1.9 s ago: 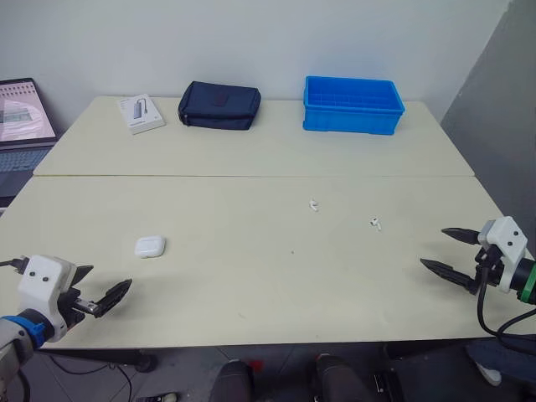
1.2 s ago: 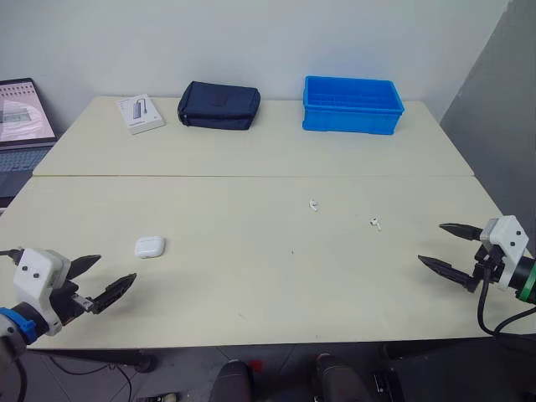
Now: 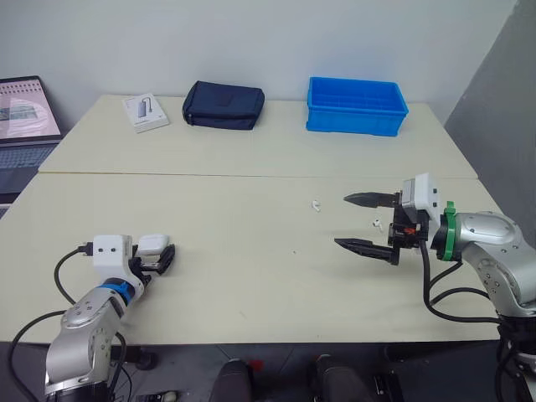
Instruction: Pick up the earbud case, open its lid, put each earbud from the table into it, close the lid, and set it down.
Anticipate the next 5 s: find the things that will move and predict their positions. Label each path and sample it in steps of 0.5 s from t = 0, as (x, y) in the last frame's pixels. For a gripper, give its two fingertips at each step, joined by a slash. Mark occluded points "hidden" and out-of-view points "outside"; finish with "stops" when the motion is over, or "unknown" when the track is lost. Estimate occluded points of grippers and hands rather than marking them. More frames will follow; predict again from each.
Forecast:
white earbud case: (151, 246) (151, 246) (239, 257) (280, 256) (289, 252) (296, 253) (304, 253) (301, 259) (300, 262) (299, 259) (301, 254)
left gripper: (137, 245)/(173, 245) (135, 245)/(167, 242) (234, 245)/(251, 267) (280, 239)/(288, 273) (279, 241)/(285, 277) (272, 252)/(277, 289) (264, 262)/(270, 301) (286, 250)/(291, 285) (299, 246)/(303, 273) (298, 252)/(302, 268) (301, 250)/(307, 265)
right gripper: (343, 199)/(334, 240) (336, 199)/(327, 241) (321, 221)/(310, 253) (299, 243)/(287, 264) (292, 252)/(282, 268) (299, 251)/(292, 266) (307, 250)/(301, 264) (303, 253)/(301, 269) (302, 254)/(302, 270) (307, 248)/(309, 273) (317, 234)/(321, 273)

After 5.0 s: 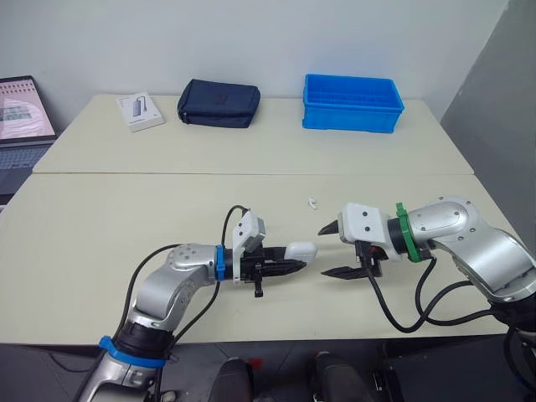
white earbud case: (301, 254) (304, 260) (301, 261) (301, 264) (270, 221) (229, 209) (227, 211) (228, 212) (230, 215) (233, 218) (238, 224)
left gripper: (301, 250)/(307, 265) (305, 256)/(310, 271) (302, 257)/(307, 272) (301, 263)/(306, 279) (270, 222)/(280, 231) (230, 210)/(242, 216) (228, 211)/(240, 217) (229, 213)/(240, 219) (231, 216)/(243, 222) (235, 219)/(246, 226) (239, 225)/(250, 232)
right gripper: (317, 234)/(321, 273) (304, 228)/(303, 267) (302, 227)/(302, 265) (307, 214)/(305, 251) (346, 205)/(332, 237) (428, 236)/(405, 260) (394, 211)/(369, 236) (364, 201)/(341, 221) (336, 202)/(320, 213) (331, 216)/(320, 223) (359, 251)/(354, 259)

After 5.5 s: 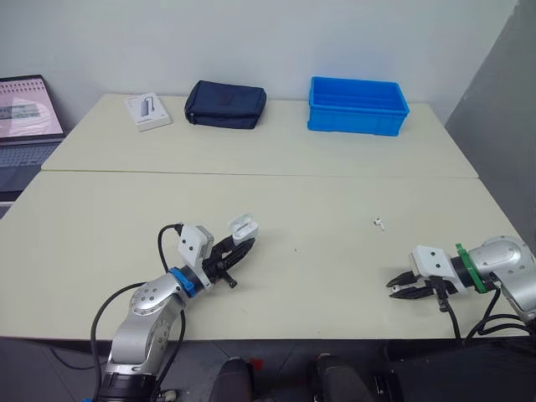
white earbud case: (244, 229) (244, 229) (244, 231) (244, 232) (245, 233) (246, 233) (250, 231) (257, 222) (261, 215) stops
white earbud: (398, 288) (399, 289) (399, 290) (399, 290) (399, 290) (399, 290) (364, 253) (302, 188) (262, 192) (257, 208) (256, 209)
left gripper: (244, 231)/(255, 239) (244, 230)/(255, 237) (244, 233)/(255, 240) (245, 234)/(256, 240) (245, 234)/(256, 240) (246, 235)/(257, 241) (250, 232)/(261, 239) (257, 224)/(269, 230) (262, 217)/(274, 224) stops
right gripper: (386, 286)/(389, 296) (385, 278)/(390, 296) (392, 273)/(395, 294) (393, 275)/(395, 296) (392, 278)/(394, 299) (392, 283)/(394, 298) (360, 248)/(360, 259) (301, 183)/(297, 192) (263, 187)/(256, 194) (256, 202)/(250, 209) (256, 203)/(249, 211)

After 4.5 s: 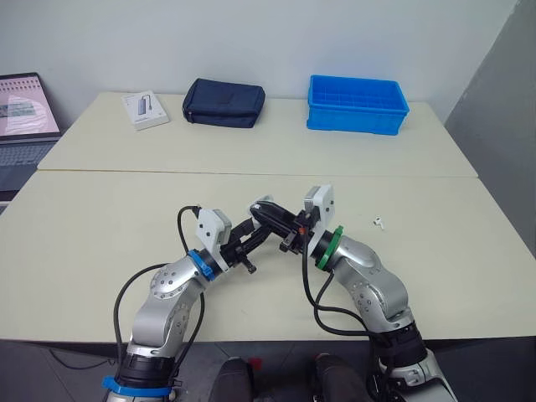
white earbud case: (263, 213) (262, 213) (261, 214) (260, 213) (258, 211) (254, 211) (254, 214) (258, 216) (257, 218) (258, 224) (259, 227)
white earbud: (257, 208) (256, 209) (255, 210) (255, 211) (253, 213) (250, 214) (250, 218) (254, 220) (253, 222) (254, 229) (256, 232)
white earbud: (378, 224) (378, 224) (378, 224) (378, 224) (378, 224) (378, 224) (378, 224) (382, 224) (376, 241) (386, 278) (400, 290)
left gripper: (263, 215)/(276, 223) (262, 216)/(274, 223) (261, 216)/(274, 224) (260, 215)/(272, 223) (258, 213)/(270, 220) (254, 213)/(265, 219) (254, 215)/(265, 222) (257, 218)/(269, 224) (257, 219)/(268, 227) (257, 225)/(269, 233) (259, 229)/(270, 237)
right gripper: (256, 202)/(250, 209) (256, 203)/(249, 211) (255, 204)/(249, 212) (275, 205)/(265, 217) (325, 207)/(306, 231) (410, 229)/(385, 260) (430, 222)/(403, 249) (387, 214)/(362, 228) (375, 235)/(365, 245) (377, 274)/(379, 285) (386, 285)/(392, 299)

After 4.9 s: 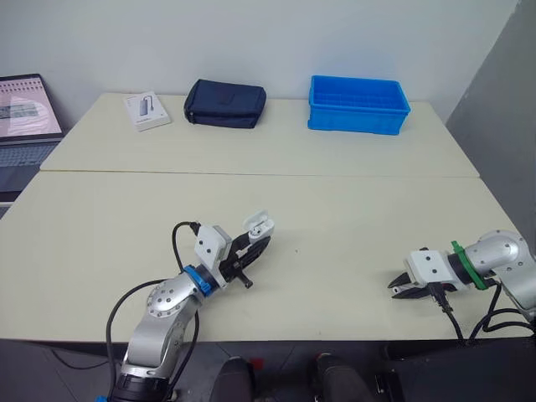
white earbud case: (260, 227) (259, 229) (262, 230) (262, 233) (262, 231) (267, 223) (271, 219) (270, 219) (271, 219) (309, 253) (325, 267)
white earbud: (256, 232) (255, 234) (258, 235) (259, 238) (259, 236) (264, 227) (267, 222) (267, 222) (266, 223) (302, 254) (317, 266)
white earbud: (399, 290) (402, 293) (402, 293) (402, 293) (378, 269) (315, 219) (280, 204) (277, 213) (277, 216) (317, 253) (332, 270)
left gripper: (259, 229)/(271, 237) (258, 230)/(269, 238) (261, 232)/(272, 240) (261, 234)/(273, 242) (261, 233)/(273, 240) (267, 225)/(278, 232) (270, 220)/(282, 228) (270, 220)/(282, 228) (270, 220)/(281, 229) (309, 255)/(315, 269) (323, 268)/(327, 285)
right gripper: (388, 286)/(392, 297) (381, 280)/(392, 307) (394, 281)/(399, 307) (398, 286)/(400, 304) (375, 263)/(374, 274) (313, 214)/(308, 223) (280, 198)/(274, 207) (279, 205)/(271, 220) (288, 205)/(276, 231) (349, 198)/(344, 209) (332, 245)/(330, 249)

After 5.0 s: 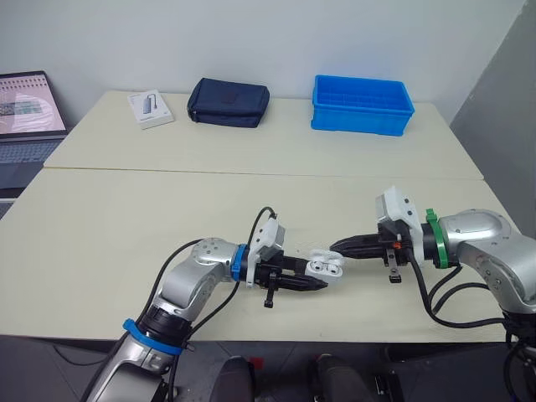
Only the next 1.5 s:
white earbud case: (325, 267) (319, 253) (312, 238) (305, 238)
left gripper: (323, 268)/(327, 285) (319, 253)/(323, 265) (315, 237)/(318, 245) (274, 241)/(284, 259)
right gripper: (332, 245)/(330, 249) (337, 241)/(335, 245) (342, 237)/(339, 240) (344, 234)/(341, 253)

